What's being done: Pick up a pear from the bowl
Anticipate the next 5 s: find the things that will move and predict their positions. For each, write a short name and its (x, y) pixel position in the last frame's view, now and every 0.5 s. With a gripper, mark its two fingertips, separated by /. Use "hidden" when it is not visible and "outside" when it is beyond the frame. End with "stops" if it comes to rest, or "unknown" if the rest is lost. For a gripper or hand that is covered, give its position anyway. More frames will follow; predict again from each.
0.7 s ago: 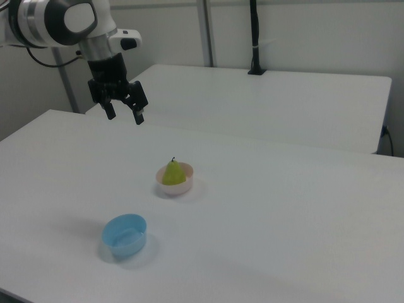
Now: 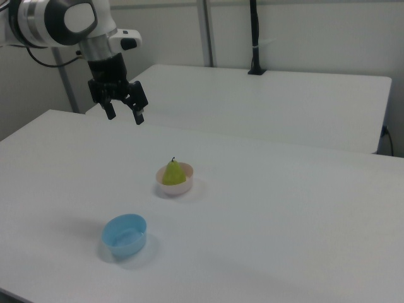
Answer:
green pear: (174, 175) (174, 175) (174, 175) (174, 175) (174, 175) (174, 175) (174, 175) (174, 175) (170, 168) (173, 161) (194, 160)
gripper: (140, 121)/(115, 117) (140, 122)/(115, 118) (148, 124)/(122, 120) (171, 132)/(146, 128) (183, 153)/(159, 149) (186, 169)/(162, 166) (186, 175)/(164, 171) (185, 179)/(166, 176) (185, 177)/(168, 175) (176, 157)/(160, 155) (183, 141)/(166, 140)

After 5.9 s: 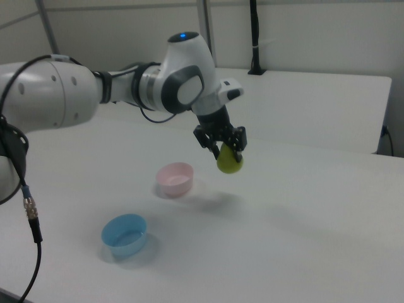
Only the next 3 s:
green pear: (229, 158) (242, 179) (245, 182) (246, 184) stops
gripper: (240, 160)/(221, 158) (253, 180)/(234, 178) (258, 187)/(238, 184) (247, 163)/(219, 161) (185, 133)/(159, 130) (148, 126)/(124, 122) (147, 125)/(122, 121)

